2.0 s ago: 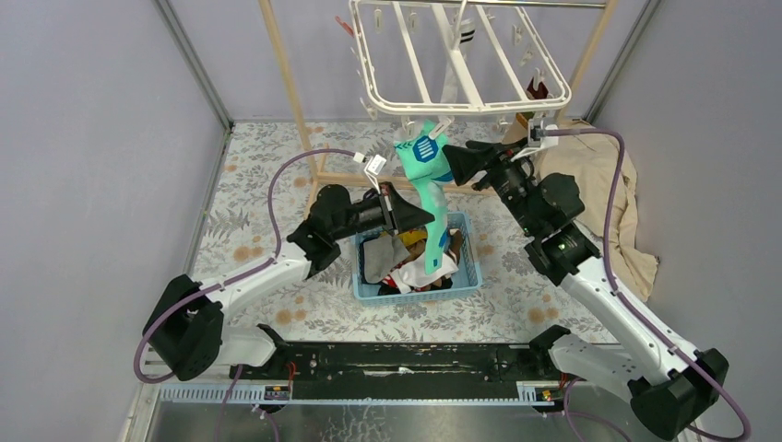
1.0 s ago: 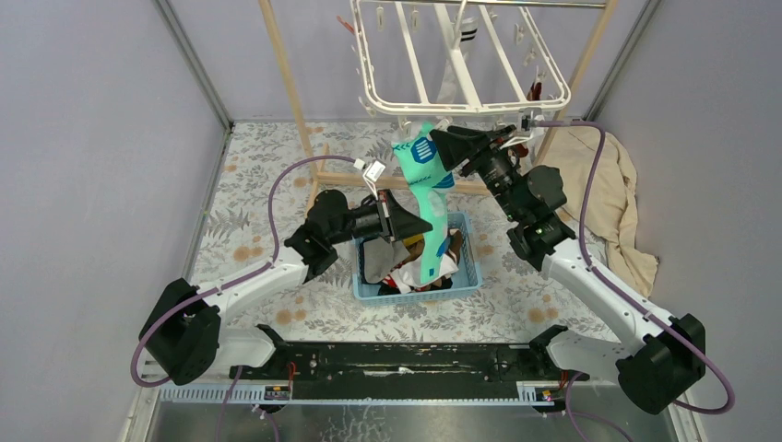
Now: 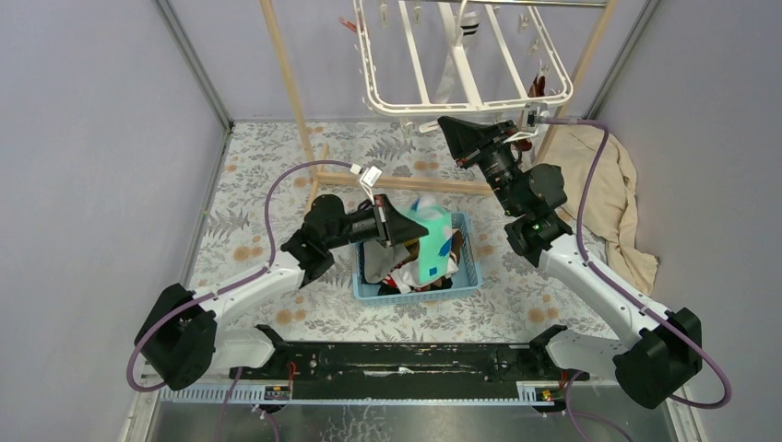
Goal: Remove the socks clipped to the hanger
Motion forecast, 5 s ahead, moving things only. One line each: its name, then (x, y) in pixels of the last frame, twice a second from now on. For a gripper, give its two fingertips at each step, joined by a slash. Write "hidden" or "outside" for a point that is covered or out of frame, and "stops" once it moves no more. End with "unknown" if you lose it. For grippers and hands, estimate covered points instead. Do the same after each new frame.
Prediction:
white clip hanger: (462, 51) (458, 57) (459, 56) (457, 60) (456, 63) (457, 62) (459, 63) (458, 61) (446, 60) (434, 58) (413, 56)
mint green sock: (433, 238) (423, 254) (421, 261) (414, 261) stops
tan sock with colored stripes: (529, 120) (528, 129) (527, 117) (523, 118) (518, 98) (513, 99) (514, 95) (512, 100) (506, 113) (500, 128) (493, 130)
white sock with black stripes: (457, 61) (456, 75) (448, 66) (435, 79) (423, 73) (415, 83) (415, 84) (415, 86) (416, 90) (429, 78) (434, 75)
robot's left gripper: (428, 229)/(428, 229) (420, 239)/(420, 239) (406, 247)/(412, 246) (387, 249)/(411, 249) (382, 235)/(406, 236) (379, 232)/(403, 233) (376, 236)/(401, 238) (374, 238)/(399, 240) stops
robot's right gripper: (443, 117)/(446, 116) (436, 124)/(456, 121) (450, 157)/(474, 155) (483, 168)/(508, 176) (501, 156)/(520, 163) (513, 105)/(539, 109) (523, 88)/(547, 90) (521, 81)/(526, 81) (500, 87)/(505, 86) (453, 103)/(459, 100) (422, 107)/(428, 103)

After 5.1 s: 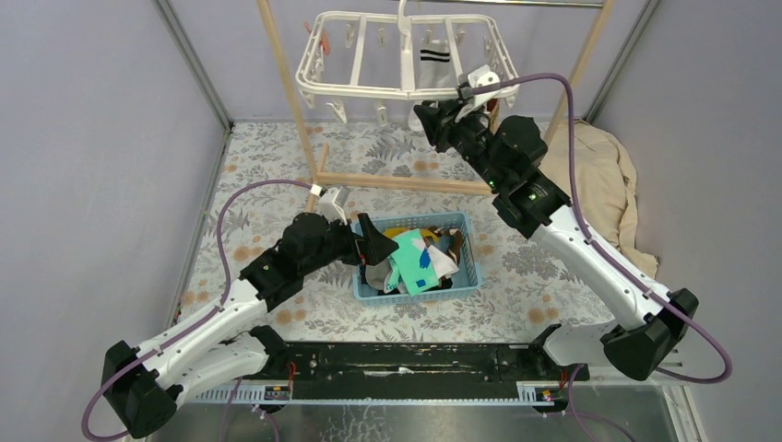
white clip hanger: (406, 56) (379, 57) (369, 60) (365, 61) (367, 61) (367, 61) (368, 61) (370, 57) stops
tan sock with colored stripes: (491, 127) (468, 139) (462, 154) hidden (458, 155) (460, 154) (461, 154) (457, 149) (451, 146) (449, 150) (445, 155)
white sock with black stripes: (431, 78) (413, 88) (421, 92) (423, 86) (431, 89) (428, 91) (424, 92) (433, 78) (421, 71) (407, 77) (418, 61)
robot's left gripper: (373, 242)/(398, 245) (373, 244)/(398, 246) (384, 232)/(410, 235) (426, 199)/(455, 205) (439, 175)/(451, 177) (440, 174)/(471, 183) (461, 173)/(462, 174) (452, 177)/(452, 177) (440, 185)/(440, 185) (436, 193)/(436, 193) (432, 196)/(432, 196)
robot's right gripper: (416, 106)/(422, 103) (372, 112)/(379, 108) (352, 117)/(360, 111) (347, 122)/(355, 117) (348, 125)/(356, 120) (348, 125)/(356, 120) (349, 126)/(357, 120) (350, 137)/(373, 122) (366, 180)/(402, 153) (435, 199)/(471, 177) (491, 177)/(528, 168)

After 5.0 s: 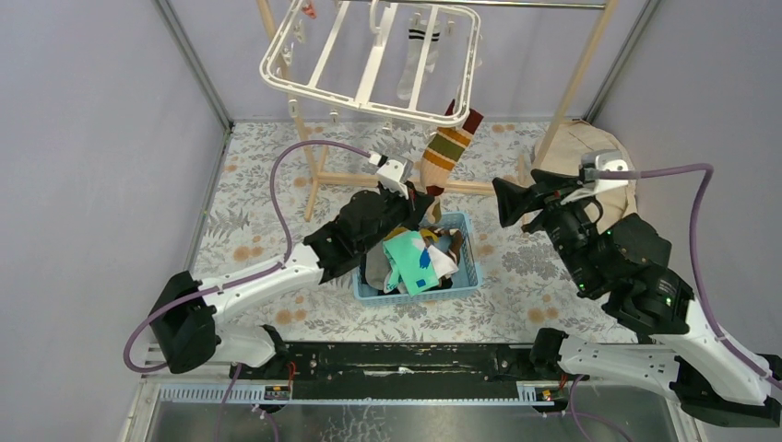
tan sock with colored stripes: (445, 155) (437, 160) (430, 165) (433, 169) (437, 170) (444, 169) (446, 170) (446, 171) (447, 170) (446, 176) (434, 229)
white sock with black stripes: (418, 61) (427, 68) (435, 75) (436, 78) (432, 78) (432, 79) (435, 79) (433, 83) (435, 82) (440, 79) (431, 77)
robot's left gripper: (432, 196)/(432, 196) (420, 197)/(420, 197) (413, 207)/(413, 207) (417, 211)/(417, 211) (424, 214)/(424, 214) (431, 217)/(431, 217) (435, 213)/(435, 213) (436, 214)/(436, 214) (437, 214)/(437, 214) (437, 214)/(437, 214) (429, 218)/(429, 218)
robot's right gripper: (492, 177)/(529, 169) (466, 155)/(503, 147) (463, 136)/(491, 132) (450, 126)/(475, 123) (450, 116)/(476, 114) (462, 117)/(490, 115) (467, 117)/(492, 115) (452, 114)/(476, 109) (447, 106)/(469, 101) (453, 101)/(459, 100) (443, 110)/(468, 106)

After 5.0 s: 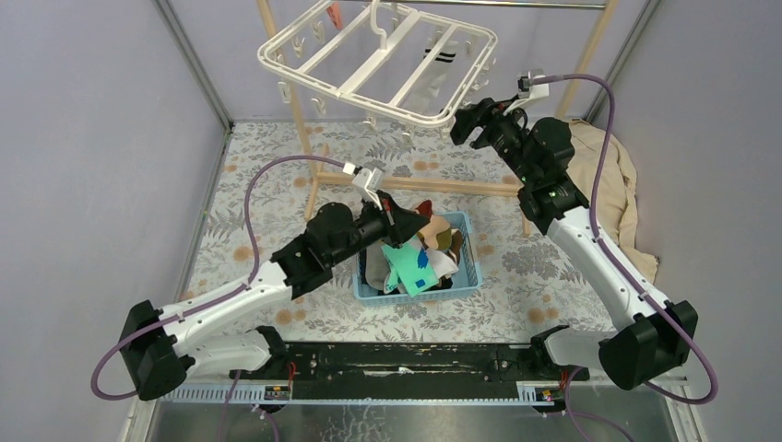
mint green sock: (412, 264) (407, 273) (403, 274) (397, 275) (393, 273) stops
tan sock with colored stripes: (434, 228) (418, 256) (419, 262) (416, 265) (411, 266) (408, 263) stops
white sock with black stripes: (431, 77) (441, 72) (420, 75) (403, 69) (394, 66) (391, 65) (395, 63) (403, 65) (389, 71) (396, 68) (400, 71)
robot's left gripper: (429, 218)/(429, 218) (415, 252)/(415, 252) (398, 259)/(423, 264) (387, 237)/(414, 245) (363, 240)/(392, 246) (356, 234)/(386, 239) (363, 197)/(397, 203) (352, 198)/(386, 204) (349, 207)/(382, 213) stops
robot's right gripper: (443, 110)/(468, 105) (448, 156)/(475, 153) (430, 220)/(452, 213) (413, 246)/(437, 237) (398, 259)/(422, 250) (400, 260)/(425, 249) (432, 189)/(462, 178) (512, 106)/(540, 105) (489, 95)/(508, 88) (485, 75)/(493, 70) (489, 82)/(494, 79)

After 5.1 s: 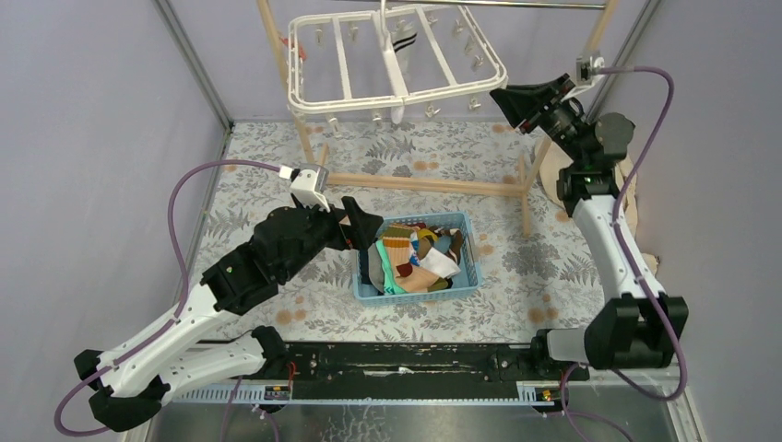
white sock with black stripes: (401, 72) (441, 89) (459, 98) (463, 122) (448, 130) (446, 141) (437, 149) (440, 150) (435, 161) (451, 141) (452, 132)
robot's left gripper: (349, 212)/(382, 218) (348, 212)/(381, 218) (343, 214)/(375, 220) (336, 219)/(369, 224) (329, 222)/(362, 227) (321, 225)/(354, 230) (322, 226)/(355, 230) (324, 226)/(358, 231) (326, 237)/(358, 242) (336, 250)/(366, 255) (352, 251)/(382, 256)
robot's right gripper: (493, 90)/(499, 86) (481, 111)/(487, 105) (417, 137)/(423, 129) (350, 147)/(357, 138) (312, 134)/(319, 126) (304, 140)/(322, 126) (315, 157)/(344, 131) (374, 201)/(403, 172) (436, 250)/(468, 230) (463, 233)/(500, 225) (470, 170)/(493, 171)

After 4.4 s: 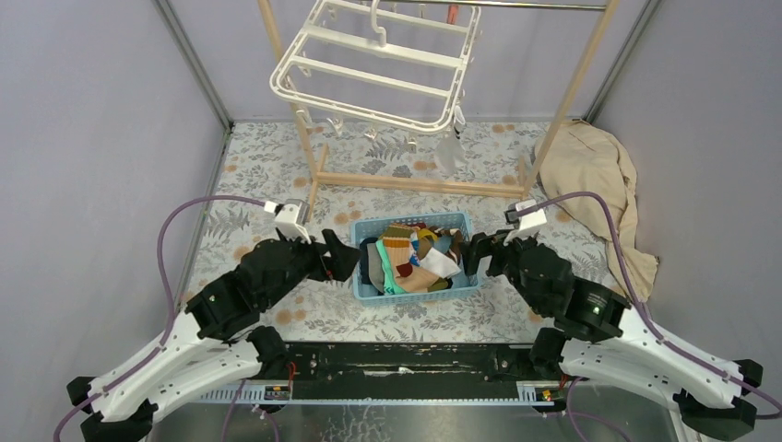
white clip hanger: (379, 61) (384, 58) (385, 57) (384, 57) (387, 57) (396, 57) (391, 53) stops
white sock with black stripes: (451, 143) (452, 133) (452, 123) (452, 111) (463, 111) (487, 125) (490, 126) (471, 134) (412, 159) (396, 169) (417, 168)
robot's left gripper: (332, 248)/(363, 253) (351, 251)/(382, 256) (345, 250)/(372, 255) (348, 253)/(375, 257) (351, 254)/(379, 258) (348, 255)/(374, 260) (348, 262)/(372, 269) (350, 264)/(376, 271) (347, 265)/(372, 272) (340, 268)/(365, 274) (348, 262)/(375, 267)
robot's right gripper: (459, 241)/(496, 230) (480, 172)/(506, 176) (455, 143)/(476, 143) (453, 106)/(458, 105) (460, 117)/(460, 117) (489, 128)/(489, 128) (504, 131)/(504, 131) (469, 139)/(469, 139) (391, 179)/(391, 179) (348, 184)/(348, 183) (390, 192)/(391, 192)

